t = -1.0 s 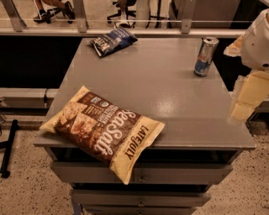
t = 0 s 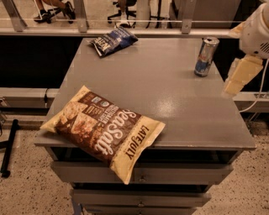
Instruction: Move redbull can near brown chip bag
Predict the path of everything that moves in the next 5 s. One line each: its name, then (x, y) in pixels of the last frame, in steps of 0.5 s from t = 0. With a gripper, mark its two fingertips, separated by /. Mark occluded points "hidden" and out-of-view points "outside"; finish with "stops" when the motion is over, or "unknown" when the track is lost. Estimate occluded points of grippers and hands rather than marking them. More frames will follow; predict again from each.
Red Bull can: (206, 57) (206, 57) (206, 57) (206, 57) (206, 57) (206, 57) (205, 57) (203, 55) (201, 48) (194, 50) (178, 54)
robot gripper: (226, 95)/(229, 34) (221, 82)/(232, 27) (209, 71)/(227, 23) (204, 65)/(225, 23) (203, 62)/(227, 23) (196, 64)/(220, 28) (193, 61)/(209, 36) (191, 55)/(200, 40) (189, 47)/(198, 33) (183, 50)/(191, 36) (167, 52)/(175, 39)

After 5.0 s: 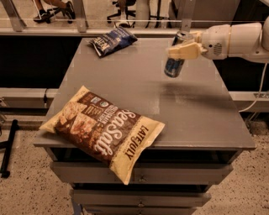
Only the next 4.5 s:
Red Bull can: (178, 54) (169, 65) (158, 79) (150, 83) (145, 89) (142, 92) (140, 95) stops
robot gripper: (167, 52)/(175, 39) (157, 64)/(165, 49) (145, 78)/(150, 63) (137, 83)/(143, 68) (131, 90)/(137, 74) (129, 96)/(134, 74) (127, 102)/(132, 74) (139, 110)/(151, 63) (160, 103)/(169, 55) (192, 81)/(204, 28)

